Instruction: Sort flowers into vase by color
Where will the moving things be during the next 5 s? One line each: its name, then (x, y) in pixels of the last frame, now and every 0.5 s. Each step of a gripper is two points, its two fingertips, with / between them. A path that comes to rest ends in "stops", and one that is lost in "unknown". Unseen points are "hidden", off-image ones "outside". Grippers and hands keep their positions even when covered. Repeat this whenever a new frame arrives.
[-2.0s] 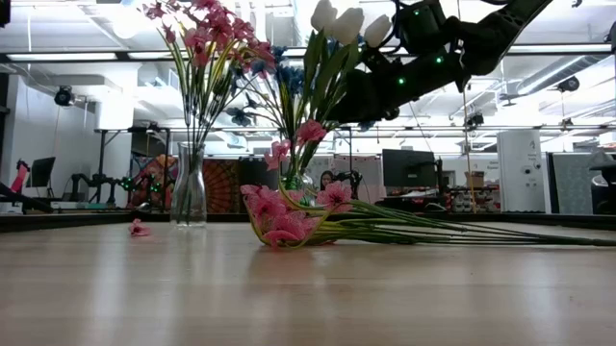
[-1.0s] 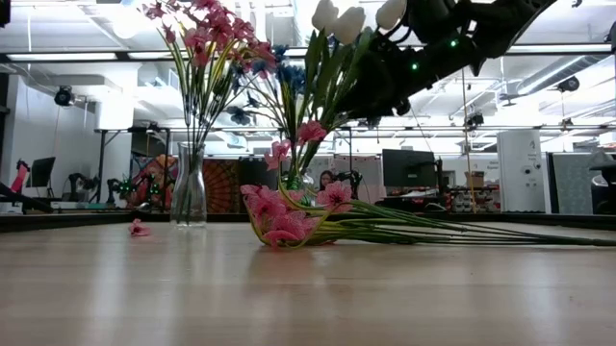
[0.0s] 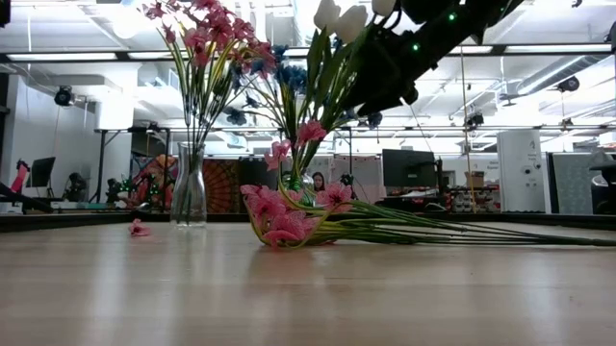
blue flower bouquet: (300, 106) (300, 106) (300, 106) (300, 106) (300, 106) (300, 106) (300, 106) (300, 106) (305, 106) (325, 103) (337, 103)
robot's left gripper: outside outside outside (296, 48)/(325, 55) (287, 107)/(317, 114) (304, 115)/(330, 123) (312, 120)/(330, 125) (319, 121)/(322, 122) (315, 122)/(315, 122) (312, 124)/(312, 124) (311, 125)/(311, 125)
robot's right gripper: (345, 106)/(359, 112) (351, 113)/(367, 120) (345, 105)/(360, 112) (343, 100)/(358, 107) (342, 99)/(357, 106) (340, 97)/(356, 104) (340, 97)/(355, 104) (341, 97)/(355, 104) (345, 97)/(359, 104) (355, 78)/(369, 88) (371, 56)/(382, 72)

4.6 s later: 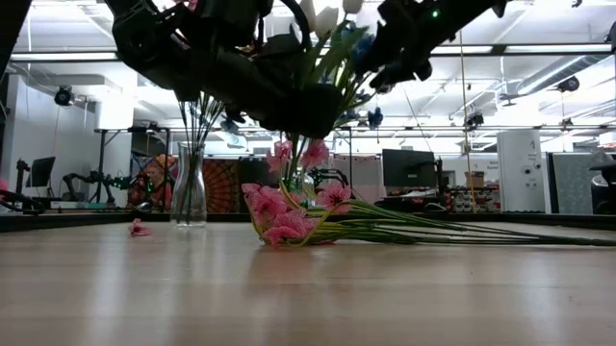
blue flower bouquet: (329, 102) (339, 104) (348, 106) (354, 106) stops
robot's left gripper: (312, 124)/(312, 124) (311, 125)/(312, 125) (311, 125)/(312, 125) (307, 119)/(315, 121) (303, 103)/(316, 107) (293, 103)/(315, 110) (286, 98)/(314, 109) (270, 87)/(294, 94) (247, 32)/(263, 29) (219, 8)/(225, 8) (184, 27)/(190, 25)
robot's right gripper: (356, 71)/(369, 83) (376, 47)/(386, 64) (383, 22)/(389, 45) (389, 11)/(393, 38) (397, 10)/(398, 40) (402, 10)/(403, 41) (404, 20)/(406, 49) (407, 21)/(410, 51) (442, 75)/(444, 82) (444, 111)/(453, 117) (396, 120)/(416, 134)

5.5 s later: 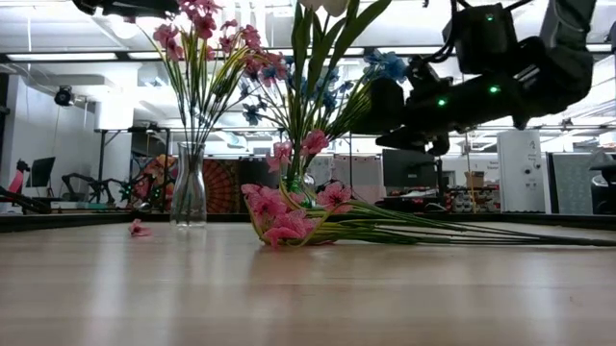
blue flower bouquet: (353, 106) (347, 104) (342, 102) (342, 103) (340, 103) (333, 101) (325, 100) (322, 99) stops
robot's right gripper: (354, 128)/(376, 139) (336, 107)/(359, 117) (333, 100)/(356, 107) (342, 107)/(362, 116) (335, 104)/(355, 111) (329, 106)/(347, 111) (325, 100)/(342, 104) (323, 93)/(339, 95) (322, 92)/(337, 95) (319, 100)/(335, 103) (315, 93)/(331, 97)

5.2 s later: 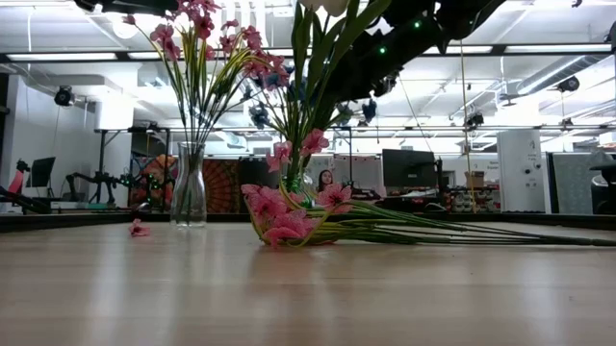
blue flower bouquet: (319, 99) (320, 99) (320, 99) (322, 99) (326, 101) (331, 102) stops
robot's left gripper: (164, 10)/(176, 7) (164, 11)/(176, 7) (164, 11)/(176, 7) (164, 11)/(176, 8) (164, 11)/(176, 8) (164, 11)/(176, 8) outside outside outside outside outside
robot's right gripper: (314, 95)/(329, 99) (310, 100)/(326, 104) (314, 93)/(331, 99) (325, 83)/(343, 91) (341, 64)/(360, 77) (356, 33)/(374, 52) (380, 11)/(393, 32) (406, 22)/(409, 45) (442, 103)/(432, 118) (432, 199)/(418, 194) (428, 227)/(423, 218)

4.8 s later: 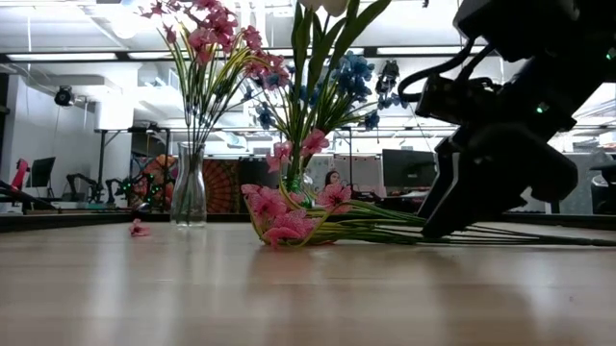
pink flower bouquet: (343, 214) (345, 215) (341, 221) (333, 182) (335, 54) (554, 27) (469, 23) (429, 15) (427, 17) (429, 18) (435, 18)
robot's right gripper: (430, 230)/(423, 219) (426, 225)/(423, 220) (423, 238)/(423, 237) (414, 183)/(414, 183) (423, 81)/(422, 81) outside outside outside outside outside outside

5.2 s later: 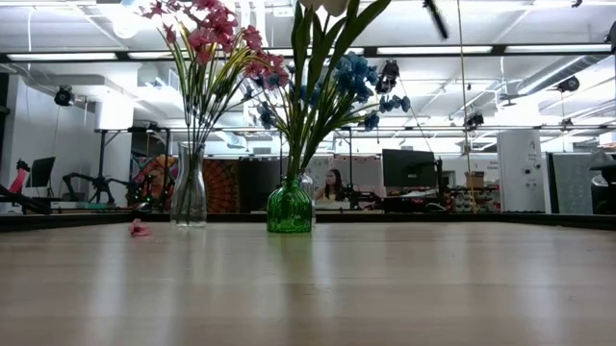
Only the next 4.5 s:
pink flower bouquet: (437, 17) hidden (262, 10) hidden (88, 27) (122, 33) (135, 38) (140, 38) (147, 38) (155, 38)

